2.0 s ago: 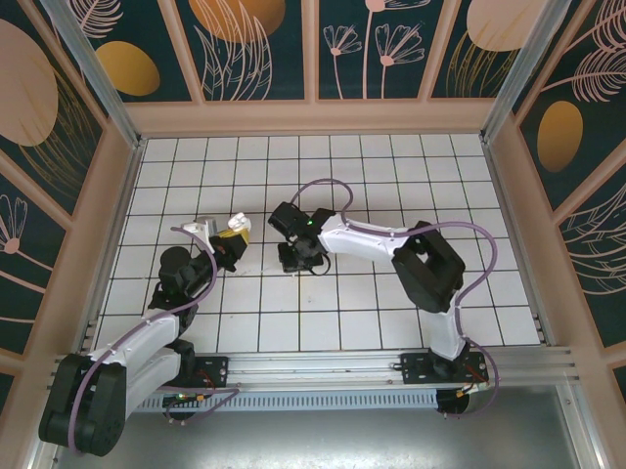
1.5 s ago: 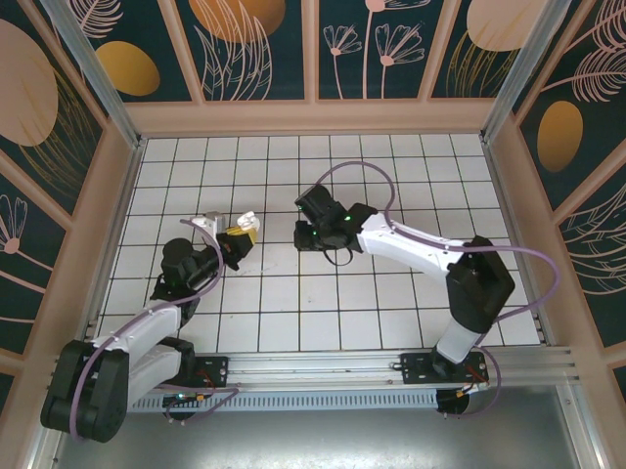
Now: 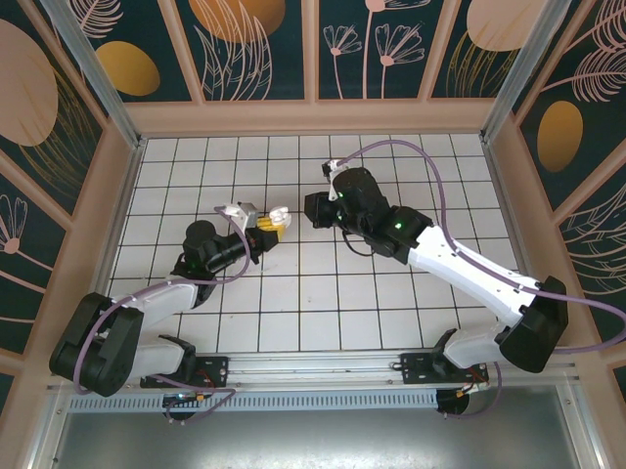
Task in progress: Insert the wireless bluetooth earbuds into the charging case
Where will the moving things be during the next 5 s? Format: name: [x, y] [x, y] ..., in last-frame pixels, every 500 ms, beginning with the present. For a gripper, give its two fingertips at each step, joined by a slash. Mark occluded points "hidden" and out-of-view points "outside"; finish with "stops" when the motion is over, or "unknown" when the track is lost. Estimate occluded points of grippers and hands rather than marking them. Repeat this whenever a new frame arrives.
robot's right gripper: [308, 201]/[313, 200] [289, 204]/[293, 203] [282, 213]/[287, 211] [280, 207]/[285, 205] [282, 204]/[286, 202] [281, 206]/[286, 203] [281, 209]/[285, 207] [276, 214]/[285, 208] [271, 216]/[285, 206] [280, 201]/[296, 192] [288, 208]/[293, 205]

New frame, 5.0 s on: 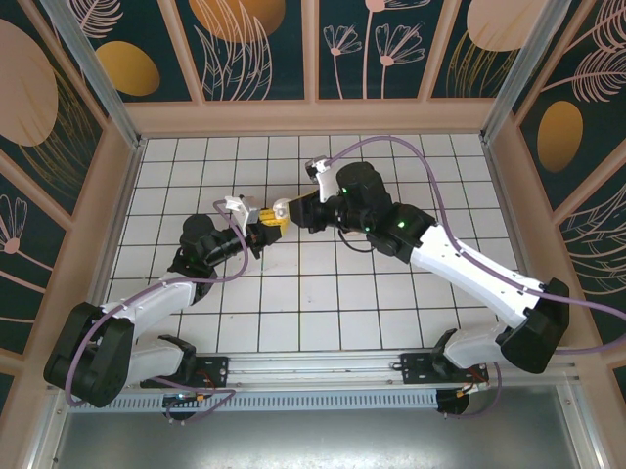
white round charging case: [284, 209] [286, 209] [287, 208] [290, 210] [298, 214] [302, 216] [304, 217] [304, 214] [307, 215] [333, 224] [334, 230]
robot's left gripper: [284, 216]/[286, 219] [286, 216]/[289, 219] [287, 214]/[289, 218] [288, 216]/[290, 219] [301, 222]/[302, 226] [303, 220]/[304, 224] [304, 219]/[305, 223] [302, 218]/[304, 220] [305, 220]/[307, 220] [332, 233]/[335, 232] [335, 237]/[338, 237]
robot's right gripper: [288, 205]/[294, 203] [284, 213]/[289, 212] [283, 214]/[286, 213] [286, 210]/[293, 208] [310, 197]/[319, 194] [306, 204]/[312, 202] [312, 213]/[316, 209] [353, 208]/[365, 212] [364, 226]/[376, 232] [370, 231]/[383, 237] [372, 233]/[384, 239]

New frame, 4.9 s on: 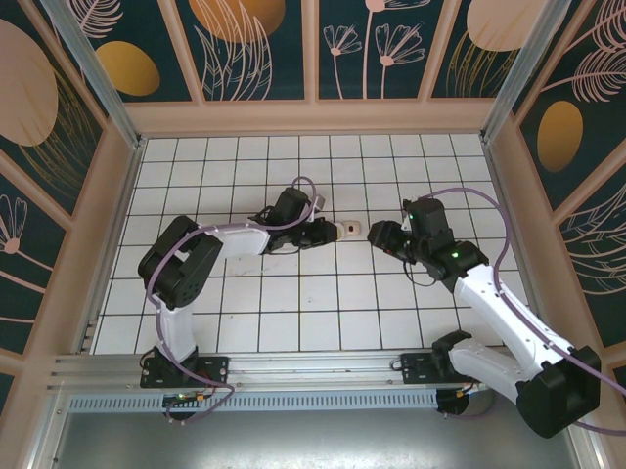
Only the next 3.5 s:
white round charging case: [335, 231] [322, 228] hidden hidden [313, 229] stops
robot's left gripper: [335, 238]/[337, 237] [323, 233]/[327, 232] [316, 235]/[321, 234] [291, 228]/[305, 224] [186, 212]/[216, 199] [147, 258]/[179, 240] [157, 221]/[191, 210] [158, 219]/[192, 208]
robot's right gripper: [371, 233]/[384, 239] [374, 235]/[386, 241] [375, 235]/[387, 241] [377, 235]/[390, 241] [402, 207]/[433, 217] [431, 216]/[461, 227] [423, 213]/[455, 219] [422, 212]/[454, 216]

